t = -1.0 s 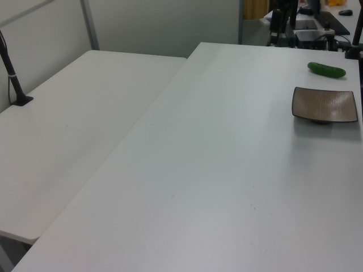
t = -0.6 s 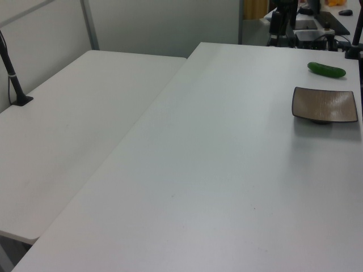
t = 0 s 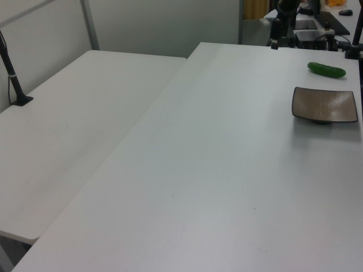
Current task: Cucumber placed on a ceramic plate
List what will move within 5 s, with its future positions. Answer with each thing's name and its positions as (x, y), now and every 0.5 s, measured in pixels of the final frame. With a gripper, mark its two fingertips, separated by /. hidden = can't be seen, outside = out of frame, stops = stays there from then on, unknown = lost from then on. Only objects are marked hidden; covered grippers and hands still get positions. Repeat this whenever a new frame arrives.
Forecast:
green cucumber: (327, 70) (327, 70) (327, 70) (327, 70) (327, 70) (326, 70) (320, 64) (313, 60) (313, 63) (315, 81) (319, 105)
gripper: (284, 37)/(276, 49) (305, 29)/(299, 41) (320, 44)/(313, 56) (332, 54)/(325, 67) (333, 59)/(327, 73) (331, 68)/(328, 75) (325, 64)/(322, 71) (312, 58)/(309, 63) (316, 64)/(315, 69) (319, 83)/(318, 87) (316, 82)/(316, 91)

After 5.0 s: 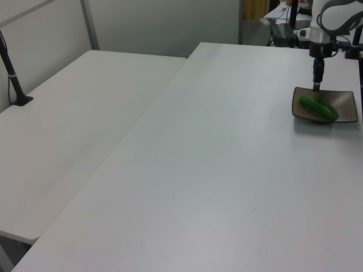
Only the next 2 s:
green cucumber: (319, 108) (327, 106) (322, 107) (323, 106) (326, 106)
gripper: (316, 82)/(316, 91) (293, 65)/(287, 71) (281, 51)/(274, 58) (277, 61)/(272, 72) (268, 64)/(263, 77)

